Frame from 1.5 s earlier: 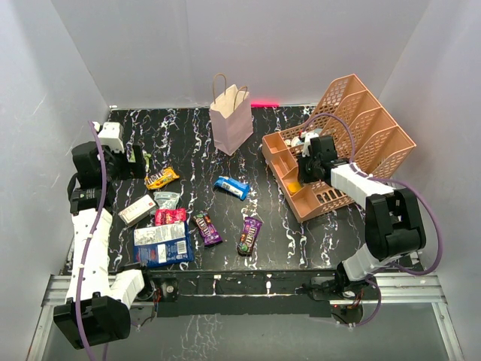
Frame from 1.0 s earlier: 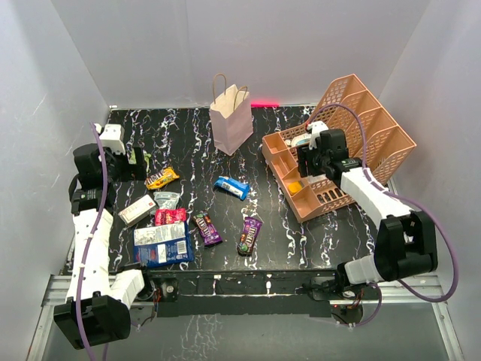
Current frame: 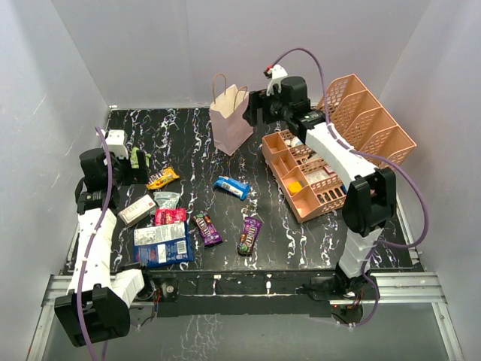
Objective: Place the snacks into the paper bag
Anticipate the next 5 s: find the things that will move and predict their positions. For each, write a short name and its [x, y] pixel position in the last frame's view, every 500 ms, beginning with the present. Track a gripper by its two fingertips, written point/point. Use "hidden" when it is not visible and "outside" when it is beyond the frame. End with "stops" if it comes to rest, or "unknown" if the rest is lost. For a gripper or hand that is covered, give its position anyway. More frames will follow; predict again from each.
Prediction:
pink paper bag: [231, 120] [232, 121] [232, 121] [234, 123] [238, 126] [238, 133] [244, 151] [254, 162] stops
robot's left gripper: [119, 166]/[147, 167] [121, 167]/[149, 168] [123, 167]/[151, 167] [124, 166]/[152, 167] [124, 167]/[152, 168] [125, 168]/[152, 169] [125, 168]/[153, 169] [127, 173]/[154, 174] [130, 177]/[156, 182] [137, 196]/[156, 206] [139, 222]/[153, 232]
robot's right gripper: [244, 116]/[264, 110] [224, 106]/[244, 101] [231, 106]/[248, 104] [237, 113]/[246, 111] [248, 108]/[250, 108] [248, 115]/[250, 115] [255, 134]/[256, 134] [263, 142]/[265, 142] [269, 145]/[272, 143] [266, 145]/[282, 137] [269, 146]/[289, 134]

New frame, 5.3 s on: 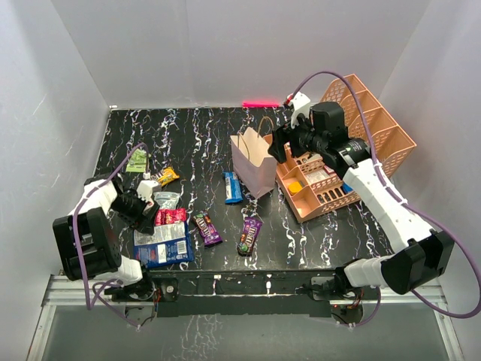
large blue chip bag: [162, 244] [162, 244] [164, 245] [166, 247] [168, 249] [168, 249] [169, 247] [170, 237] [178, 195] [185, 178] [193, 162]
robot's left gripper: [138, 223]/[153, 233] [139, 230]/[149, 239] [145, 235]/[147, 237] [147, 229]/[148, 230] [151, 225]/[156, 234] [153, 229]/[157, 238] [155, 240]/[156, 242] [155, 227]/[156, 228] [169, 193]/[169, 194] [188, 152]/[189, 152] [191, 140]/[192, 139]
robot's right gripper: [269, 150]/[288, 138] [270, 153]/[290, 141] [271, 153]/[290, 141] [268, 148]/[287, 134] [270, 152]/[288, 138] [271, 156]/[290, 142] [272, 157]/[290, 143] [267, 152]/[284, 136] [248, 157]/[257, 136] [230, 169]/[236, 145] [207, 168]/[214, 141]

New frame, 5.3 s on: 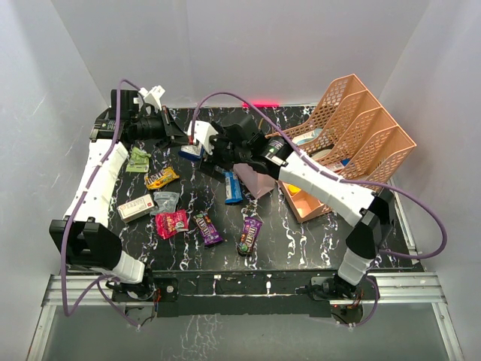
large blue chip bag: [197, 152] [197, 153] [197, 153] [202, 149] [240, 111] [261, 108] [262, 121] [260, 132] [259, 137] [258, 142] [257, 148]
robot's left gripper: [192, 141]/[193, 141] [193, 146]/[194, 146] [178, 145]/[190, 142] [129, 131]/[156, 131] [122, 145]/[148, 142] [120, 144]/[146, 142] [121, 145]/[146, 142] [122, 143]/[147, 141] [122, 144]/[147, 142] [123, 145]/[147, 143] [124, 148]/[149, 145]
robot's right gripper: [205, 171]/[213, 146] [210, 161]/[213, 151] [209, 159]/[210, 157] [218, 145]/[218, 143] [262, 105]/[263, 103] [276, 107]/[277, 105] [274, 118]/[276, 117] [271, 126]/[272, 124] [269, 130]/[270, 129] [266, 138]/[267, 136] [262, 145]/[263, 144]

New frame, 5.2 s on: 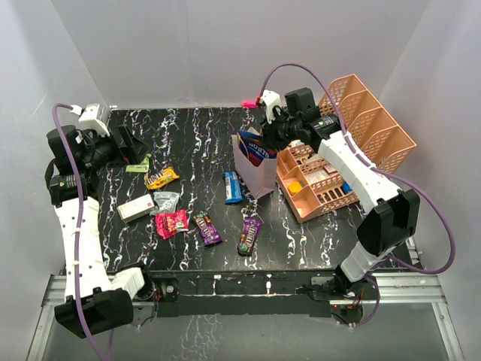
large blue chip bag: [257, 150] [256, 155] [256, 160] stops
robot's left gripper: [125, 147]/[149, 145] [126, 150]/[150, 148] [125, 169]/[150, 170] [126, 178]/[149, 177] [125, 160]/[144, 159] [131, 153]/[144, 152] [131, 157]/[147, 156] [126, 164]/[142, 163] [129, 164]/[137, 163] [140, 170]/[141, 170] [141, 177]/[144, 176]
robot's right gripper: [262, 146]/[264, 144] [259, 144]/[265, 138] [264, 146]/[278, 130] [269, 171]/[282, 152] [274, 170]/[287, 152] [277, 169]/[290, 152] stops

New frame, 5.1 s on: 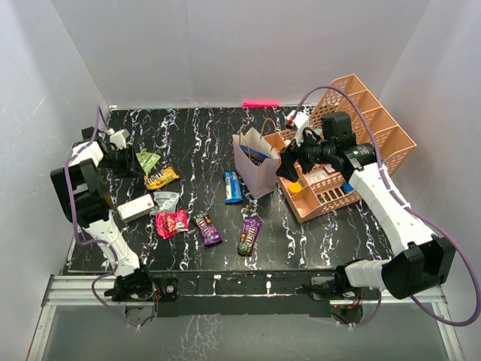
green snack packet: [147, 161] [147, 161] [146, 161] [147, 157] [149, 151] [150, 143] [182, 136] [195, 142] [195, 143] [199, 138] [213, 127]
robot's left gripper: [137, 176]/[145, 174] [125, 160]/[139, 153] [129, 163]/[142, 155] [138, 159]/[144, 155] [143, 159]/[145, 157] [142, 135]/[143, 134] [174, 126]/[175, 126] [187, 134]/[188, 135] [188, 136]/[188, 136] [186, 136]/[187, 136] [167, 128]/[177, 131]
robot's right gripper: [276, 172]/[290, 156] [276, 172]/[290, 156] [277, 172]/[290, 155] [277, 172]/[291, 155] [277, 171]/[290, 155] [259, 149]/[271, 128] [221, 153]/[228, 133] [210, 155]/[216, 141] [204, 153]/[206, 147] [204, 150]/[204, 149] [227, 137]/[227, 135]

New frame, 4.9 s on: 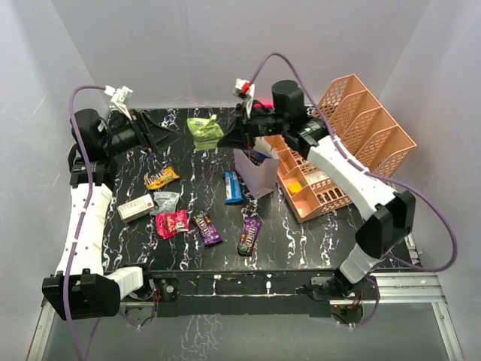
green snack packet: [205, 132] [229, 128] [250, 129] [261, 131] [258, 135] [255, 138] hidden hidden hidden hidden hidden
robot's left gripper: [174, 131]/[182, 134] [134, 126]/[158, 131] [116, 141]/[145, 143] [118, 145]/[146, 148] [118, 145]/[145, 147] [118, 145]/[145, 147] [118, 145]/[145, 147] [119, 151]/[146, 154] [120, 176]/[147, 179] [124, 186]/[149, 195] [129, 195]/[152, 207]
robot's right gripper: [217, 143]/[217, 142] [263, 128]/[264, 127] [274, 137]/[275, 136] [271, 146]/[272, 145] [268, 150]/[269, 149] [267, 152]/[268, 151] [266, 154]/[269, 151] [263, 155]/[271, 147] [265, 155]/[278, 141] [283, 150]/[300, 131] [289, 156]/[308, 136]

